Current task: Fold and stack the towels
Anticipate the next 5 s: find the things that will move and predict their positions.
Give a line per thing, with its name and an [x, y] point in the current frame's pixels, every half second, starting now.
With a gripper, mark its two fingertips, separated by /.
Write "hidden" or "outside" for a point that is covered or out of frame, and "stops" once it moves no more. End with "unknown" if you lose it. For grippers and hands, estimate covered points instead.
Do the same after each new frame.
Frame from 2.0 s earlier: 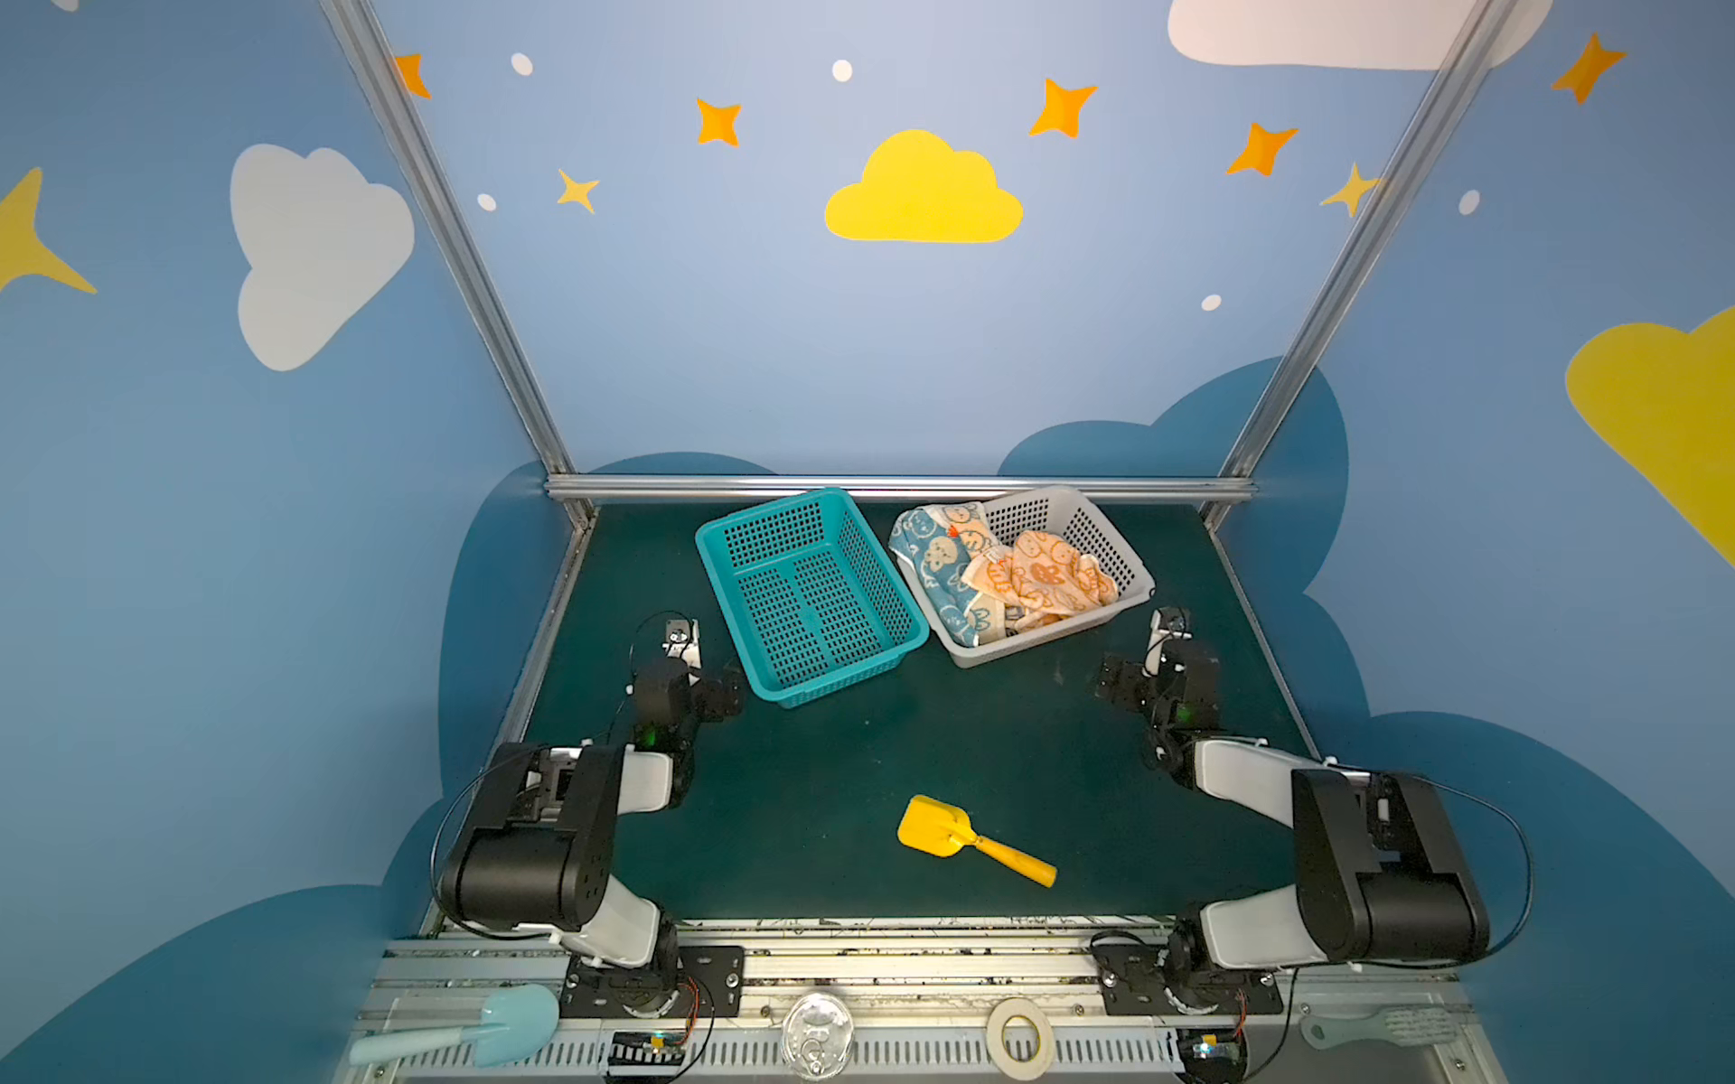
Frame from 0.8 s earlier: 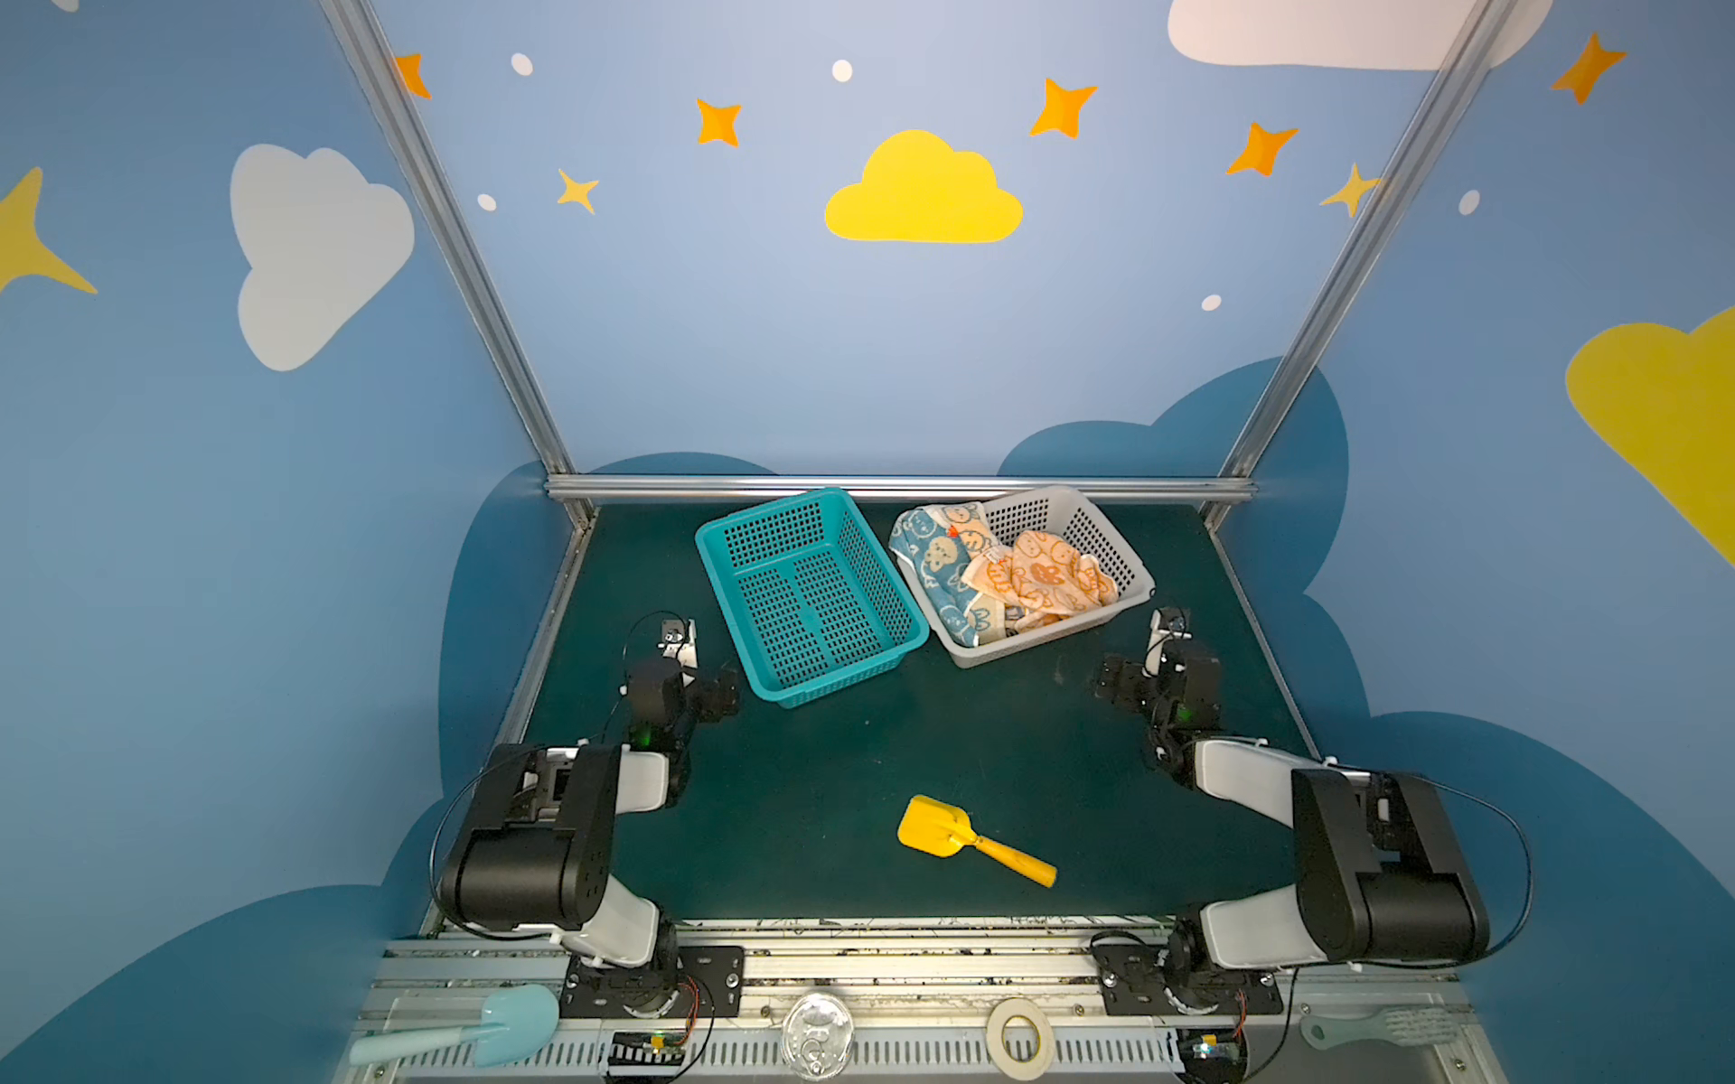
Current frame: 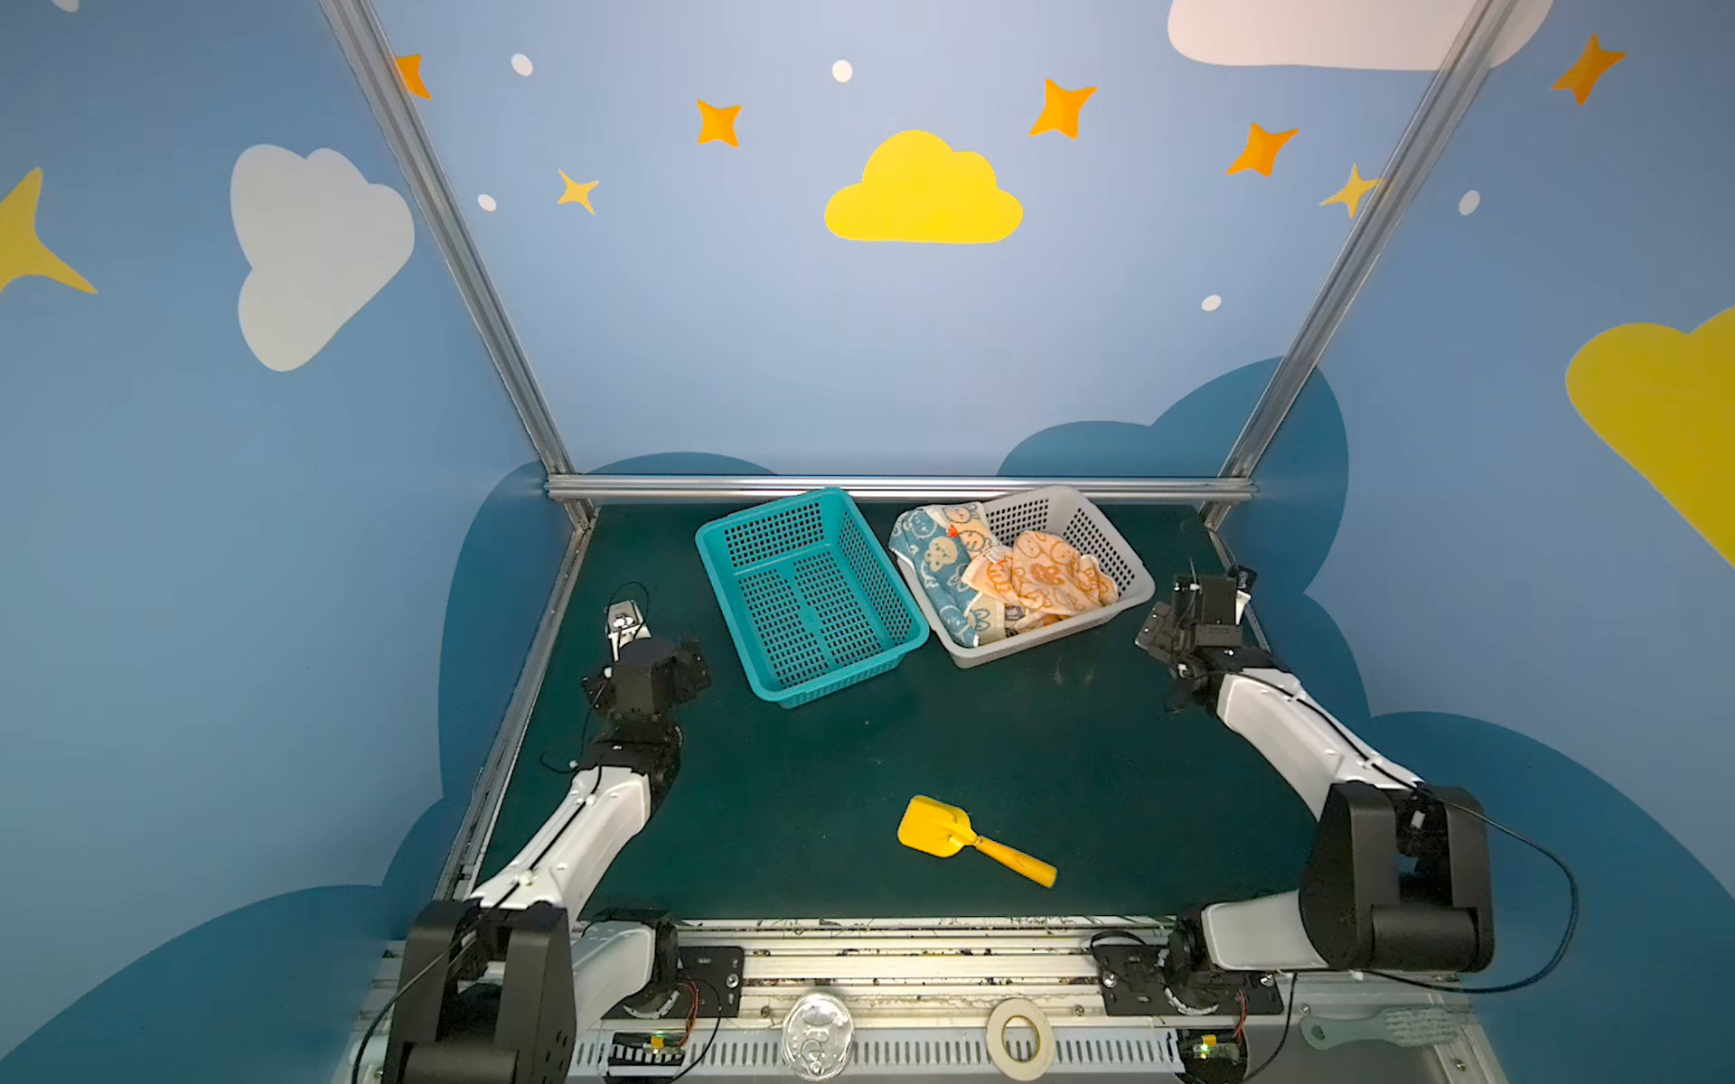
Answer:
teal plastic basket: [811, 593] [811, 593] [811, 593] [811, 593] [800, 595] [760, 603] [722, 626] [692, 634] [690, 624] [695, 613] [693, 601]
left gripper: [699, 650]/[708, 683] [708, 623]/[721, 659] [751, 631]/[764, 661] [767, 637]/[786, 661] [760, 657]/[779, 677] [742, 673]/[762, 687] [739, 677]/[760, 691] [736, 675]/[757, 688] [733, 653]/[756, 667] [736, 633]/[754, 646] [716, 611]/[736, 626]
right gripper: [1149, 612]/[1139, 645] [1065, 593]/[1057, 629] [933, 604]/[924, 640] [873, 637]/[865, 669] [856, 627]/[848, 659] [840, 618]/[833, 648] [827, 606]/[821, 638] [811, 592]/[806, 624] [813, 581]/[808, 611] [828, 576]/[822, 608] [820, 587]/[813, 621]

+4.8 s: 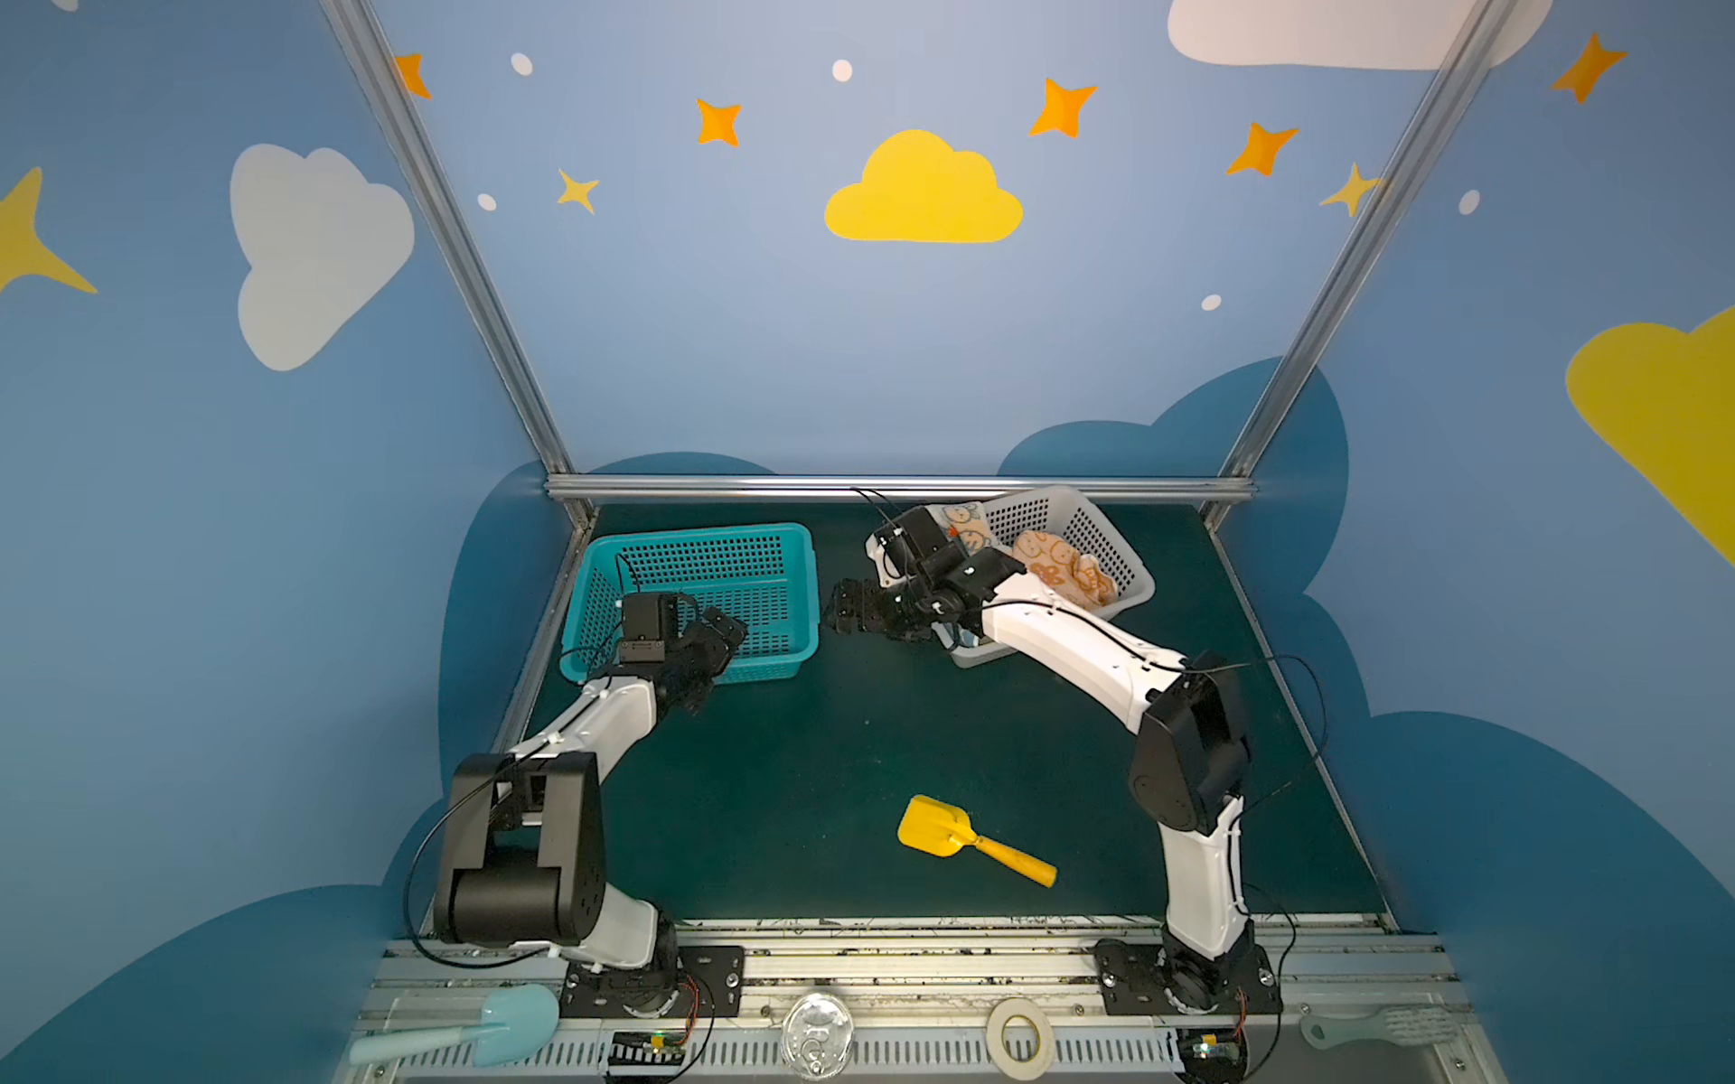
teal plastic basket: [694, 604] [692, 595] [689, 591] [665, 591] [651, 591] stops
blue and cream rabbit towel: [951, 572] [951, 572] [951, 572] [951, 572] [951, 572] [951, 572] [951, 572] [951, 572] [951, 572] [951, 599] [989, 634]
left gripper: [727, 615]/[746, 631] [699, 604]/[721, 618] [683, 597]/[705, 611] [663, 620]/[685, 631] [661, 626]/[682, 637] [673, 626]/[696, 637] [725, 625]/[745, 644] [828, 605]/[841, 633] [892, 604]/[903, 634] [901, 616]/[912, 644] [908, 615]/[916, 642]
right gripper: [832, 588]/[827, 623] [801, 586]/[793, 617] [777, 577]/[764, 604] [742, 577]/[727, 602] [729, 575]/[714, 598] [751, 563]/[739, 586] [829, 548]/[820, 576] [971, 568]/[961, 600] [1023, 595]/[1013, 624] [1033, 602]/[1027, 631] [1087, 610]/[1082, 640]

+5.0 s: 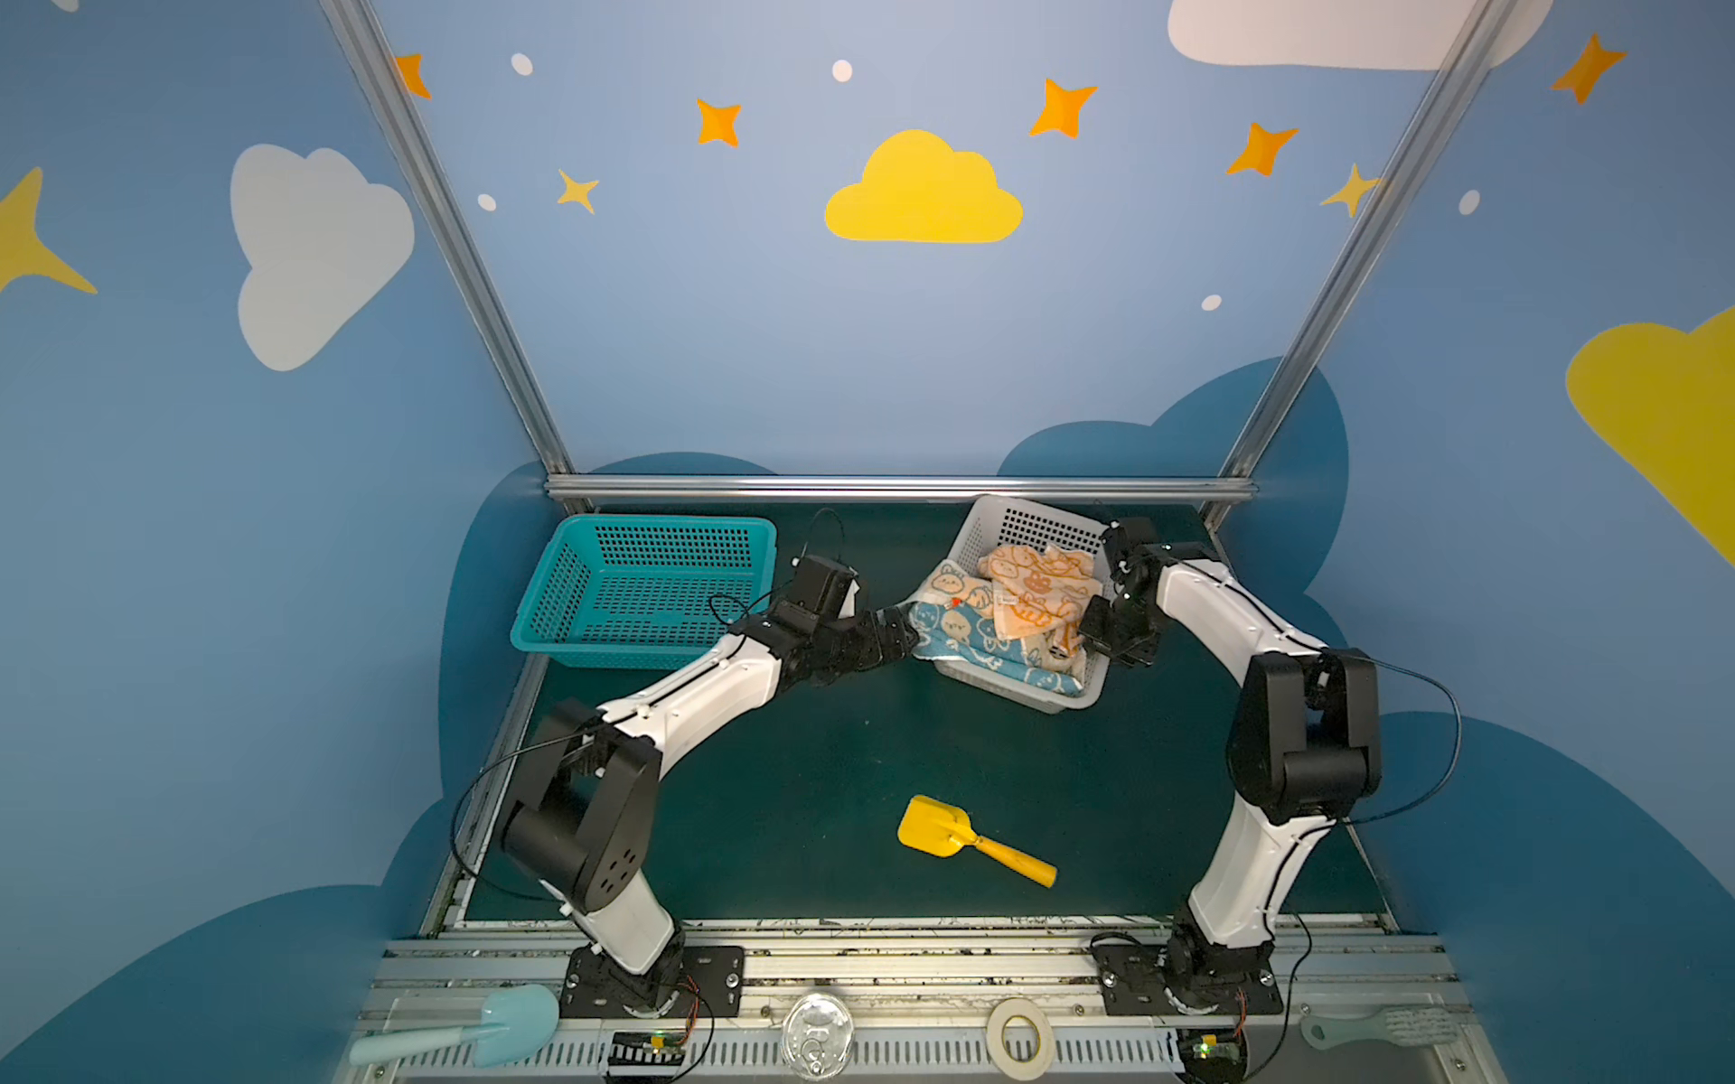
white plastic basket: [1030, 602] [1038, 604] [1070, 601] [1091, 599] [1097, 600] [1129, 612] [1161, 624] [1179, 627] [1187, 623] stops
blue and cream rabbit towel: [989, 634] [1001, 638] [1042, 646] [1059, 647] [1058, 647] [1086, 662] [1114, 677] [1135, 681] [1152, 677] [1166, 675] [1168, 675]
orange patterned towel: [1041, 588] [1047, 590] [1072, 589] [1087, 588] [1092, 590] [1125, 603] [1158, 615] [1173, 617] stops
left gripper: [908, 615]/[916, 642] [941, 592]/[949, 619] [1011, 594]/[1019, 623] [978, 589]/[987, 617] [915, 582]/[926, 606] [925, 594]/[935, 619] [934, 607]/[945, 632] [942, 610]/[952, 636] [949, 607]/[958, 635] [964, 605]/[971, 635] [1011, 606]/[1013, 642]
right gripper: [1087, 610]/[1082, 640] [1112, 606]/[1101, 642] [1135, 614]/[1120, 652] [1103, 599]/[1090, 637] [1006, 571]/[1001, 608] [1028, 584]/[1026, 619] [1051, 596]/[1050, 630] [1065, 598]/[1065, 631] [1074, 593]/[1073, 625] [1088, 591]/[1084, 623] [1122, 604]/[1112, 635]

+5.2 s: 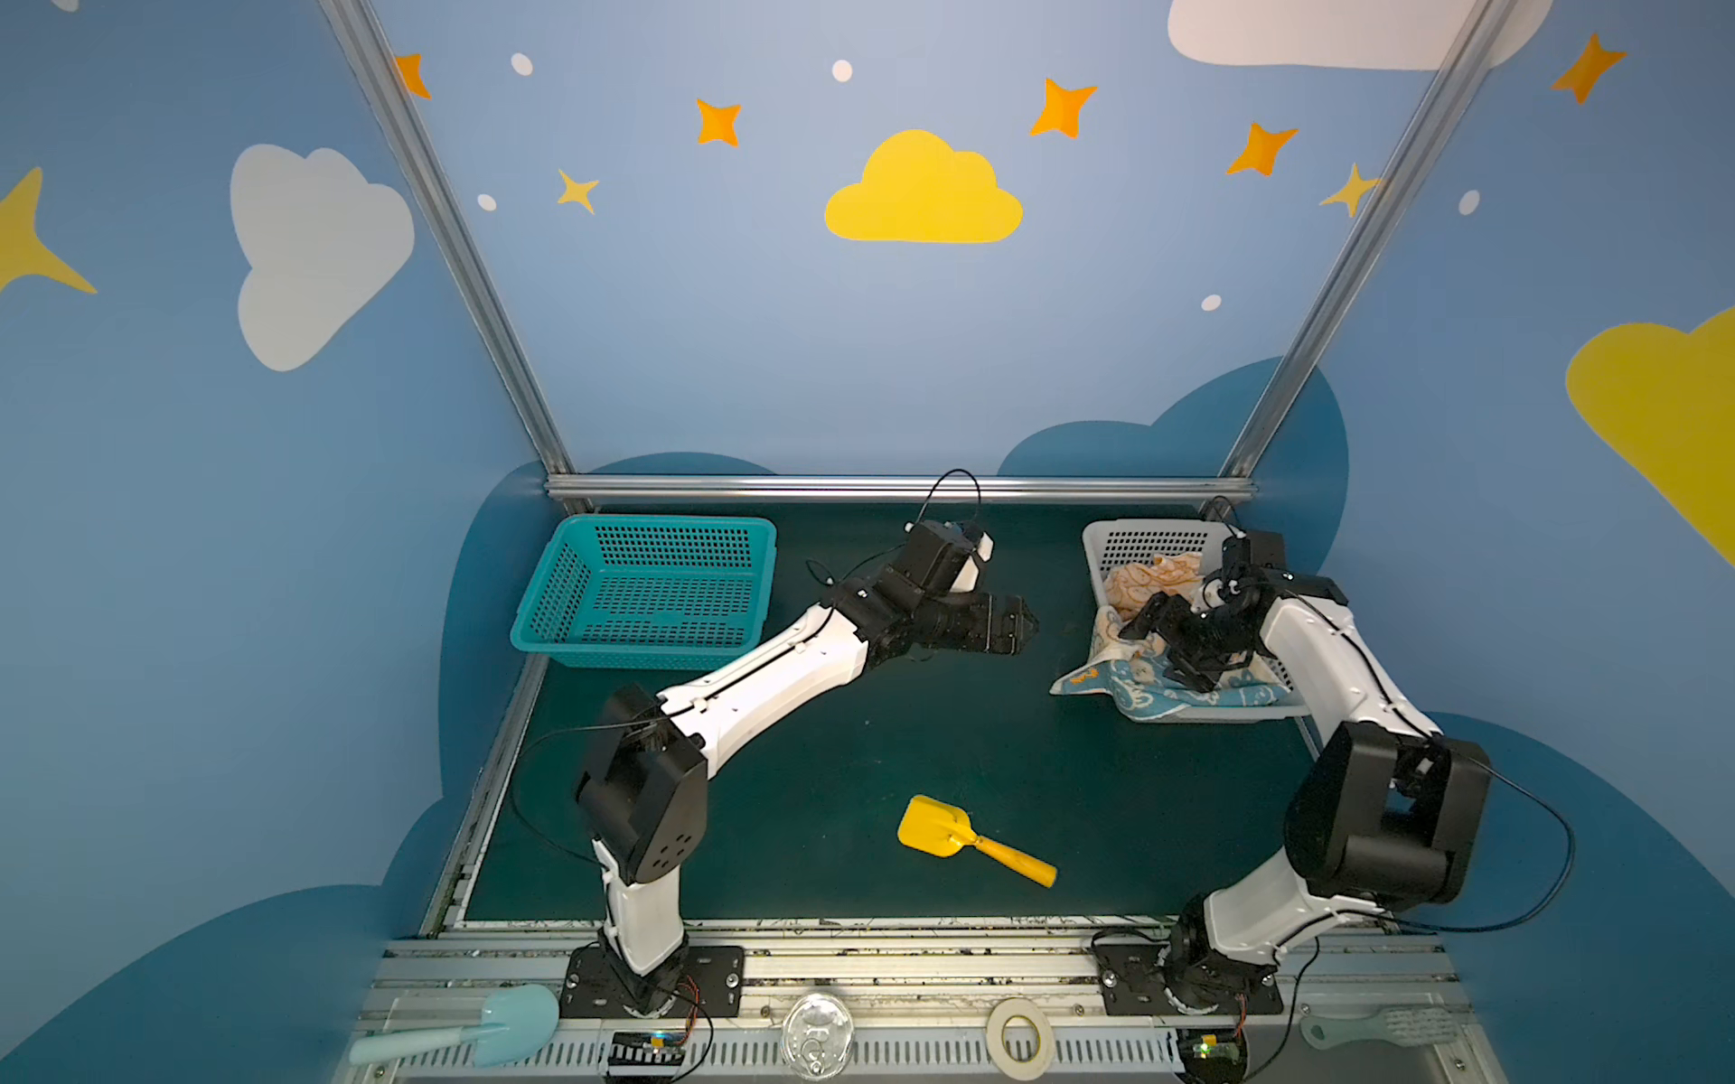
blue and cream rabbit towel: [1168, 675] [1168, 675] [1166, 673] [1174, 649] [1142, 621] [1134, 615] [1127, 622] [1064, 612] [987, 599] [949, 617] [918, 634]
left gripper: [1030, 607]/[1030, 645] [1037, 614]/[1035, 650] [1032, 615]/[1029, 653] [1014, 603]/[1006, 646] [1014, 622]/[1003, 661] [1003, 606]/[994, 638] [996, 595]/[992, 610] [935, 559]/[933, 569] [859, 515]/[859, 526] [861, 539]/[861, 550] [862, 560]/[862, 571]
right gripper: [1136, 610]/[1122, 640] [1125, 632]/[1136, 658] [1131, 639]/[1139, 650] [1145, 589]/[1150, 597] [1079, 525]/[1084, 533] [1059, 514]/[1064, 525] [1049, 530]/[1054, 541] [1008, 523]/[1013, 534] [960, 509]/[965, 520] [949, 531]/[955, 541] [953, 547]/[956, 561]

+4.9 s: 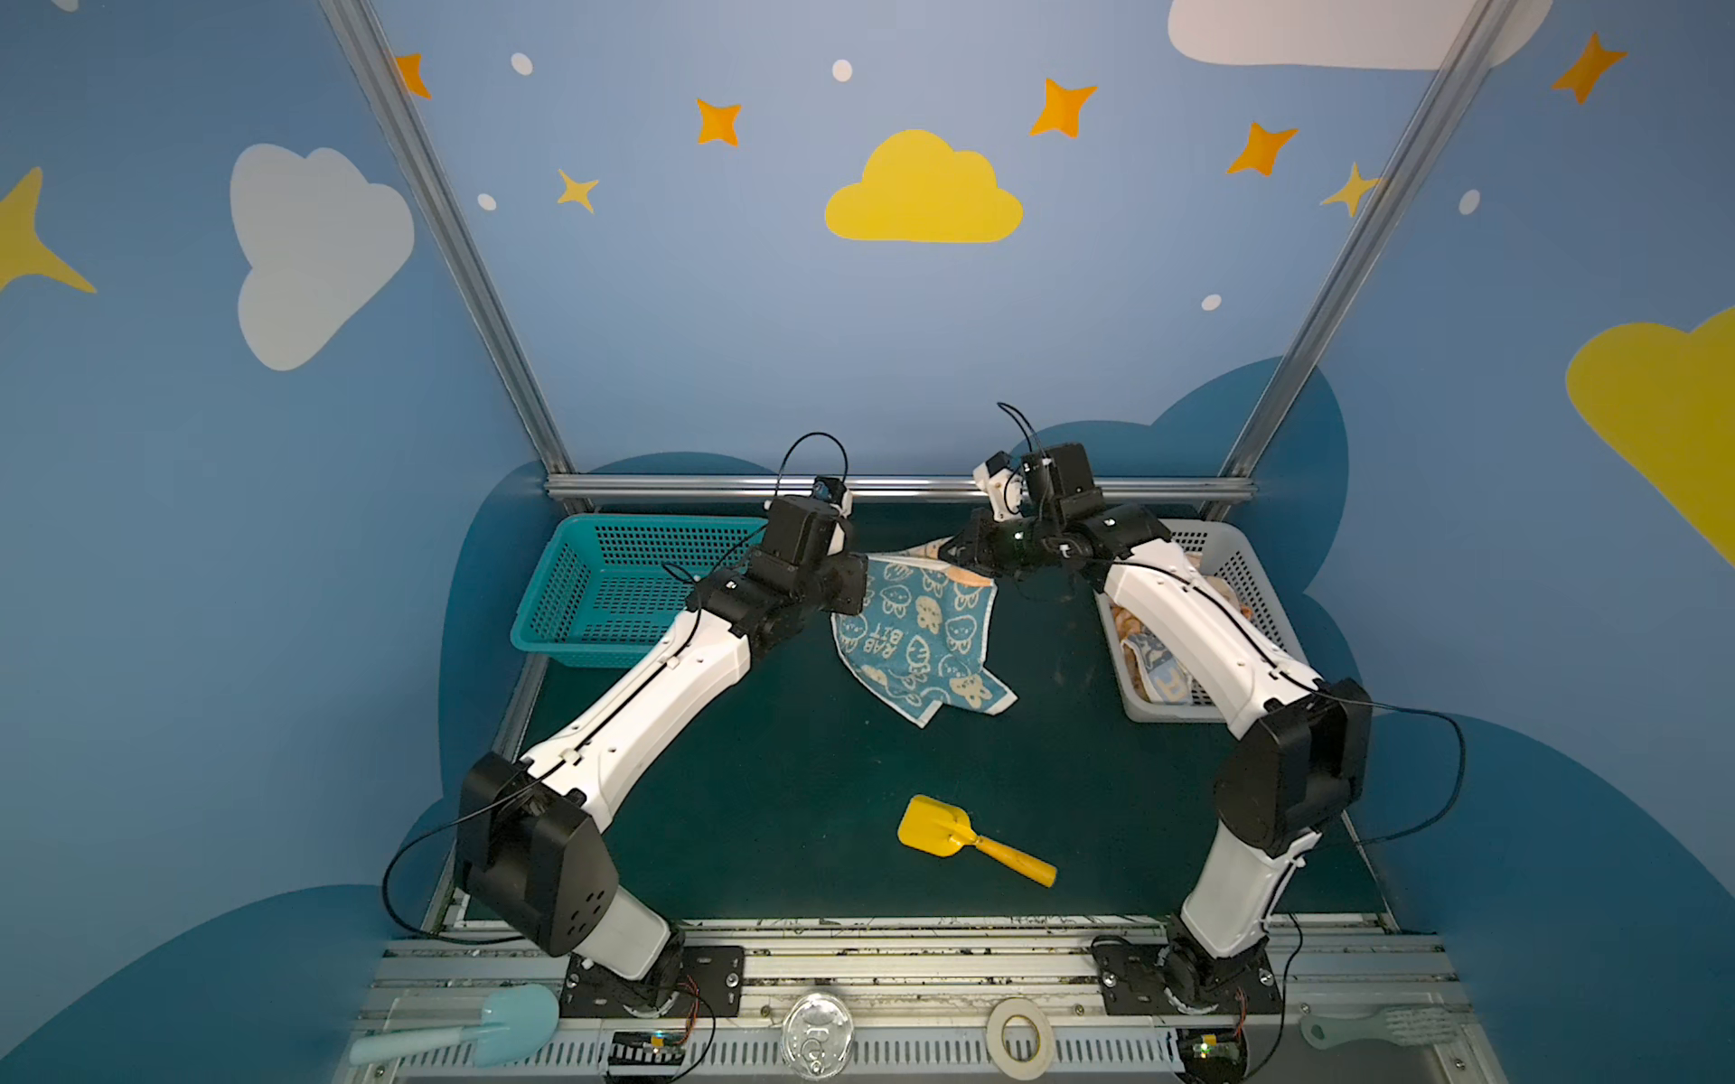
left gripper: [862, 558]/[862, 569] [859, 566]/[859, 577] [871, 551]/[871, 561] [877, 556]/[873, 569] [883, 567]/[871, 580] [891, 600]/[884, 630] [944, 694]/[929, 723] [949, 705]/[936, 731] [947, 708]/[937, 726] [922, 709]/[914, 721] [868, 616]/[865, 627]
right gripper: [941, 547]/[946, 558] [1003, 547]/[998, 572] [999, 602]/[989, 628] [998, 656]/[991, 681] [991, 675]/[992, 691] [989, 675]/[992, 686] [991, 663]/[994, 674] [999, 662]/[1001, 673] [1003, 667]/[1006, 676] [1006, 665]/[1009, 673] [1019, 585]/[1022, 593]

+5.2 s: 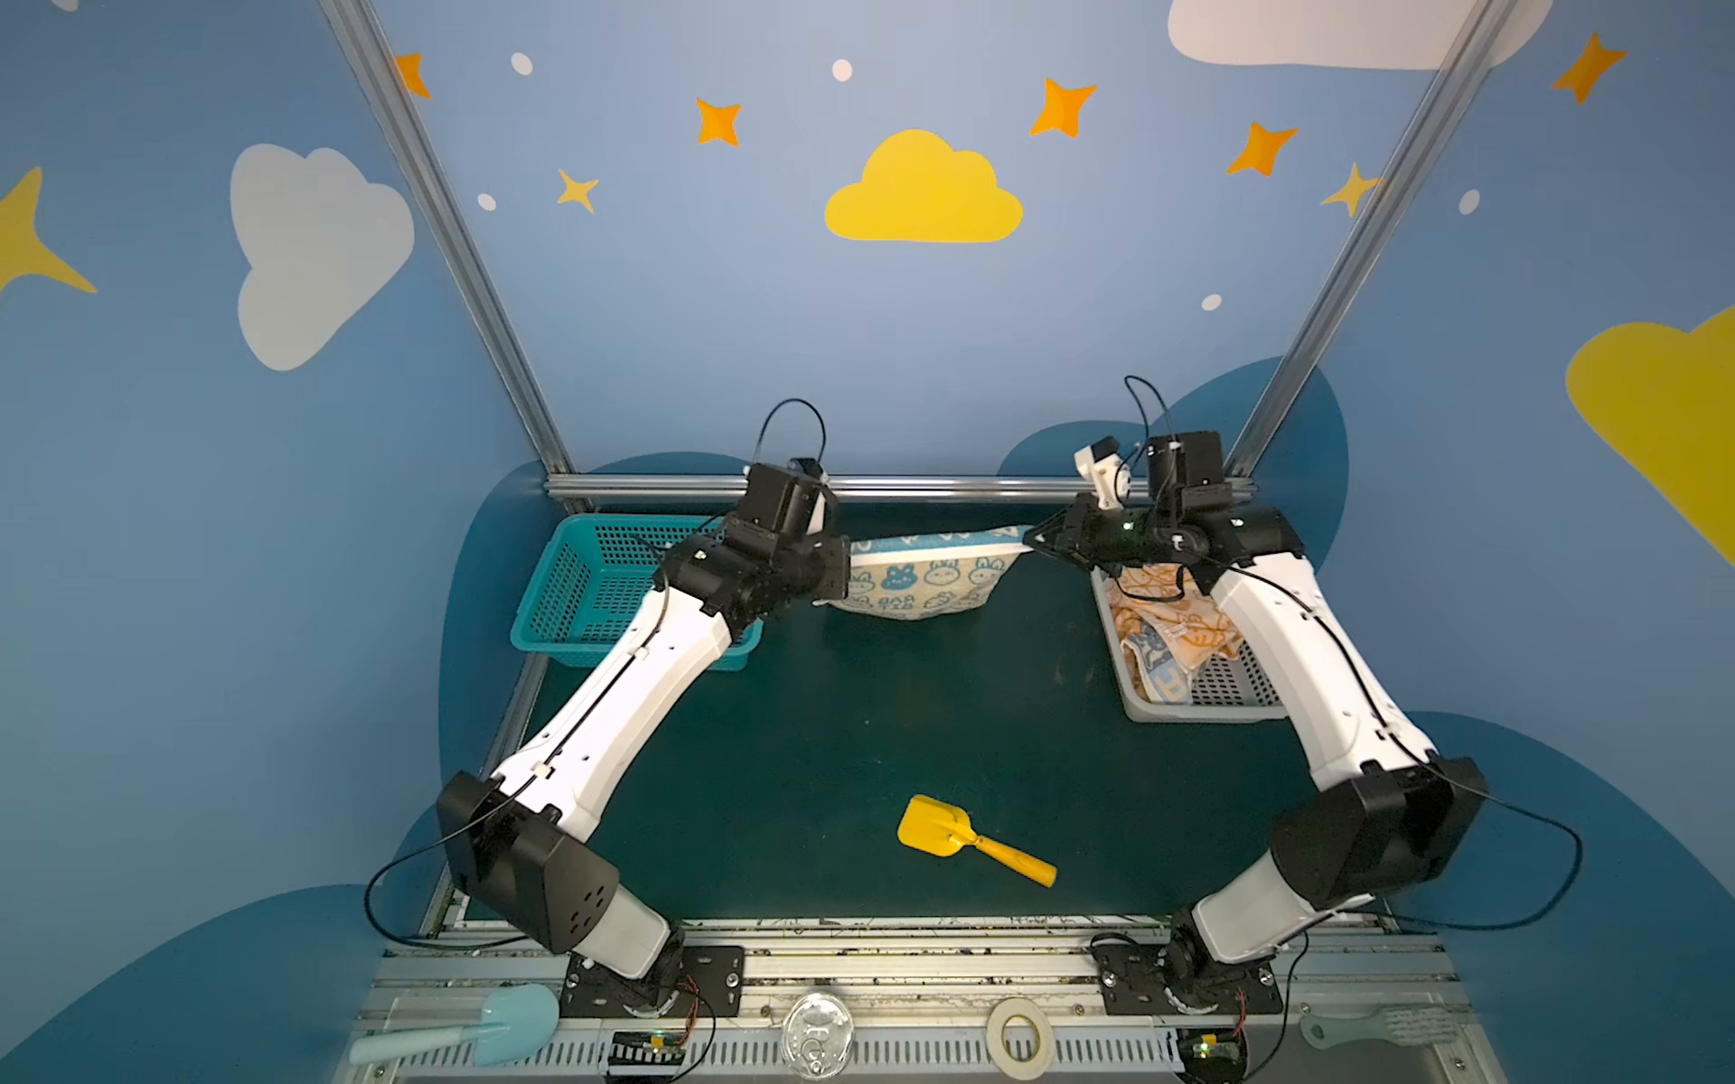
blue and cream rabbit towel: [922, 572] [949, 569] [936, 594] [924, 618] [930, 596] [930, 618] [931, 623] stops
left gripper: [849, 556]/[849, 566] [832, 453]/[832, 463] [842, 467]/[842, 477] [852, 482]/[852, 491] [857, 499]/[857, 507] [856, 581]/[854, 589] [859, 617]/[857, 625] [864, 643]/[861, 651] [861, 661]/[858, 669] stops
right gripper: [1027, 534]/[1030, 542] [1087, 463]/[1090, 472] [1053, 470]/[1055, 478] [1018, 476]/[1021, 484] [1009, 507]/[1011, 515] [1001, 591]/[1004, 599] [1005, 624]/[1008, 632] [1012, 653]/[1015, 661] [1005, 675]/[1008, 683] stops

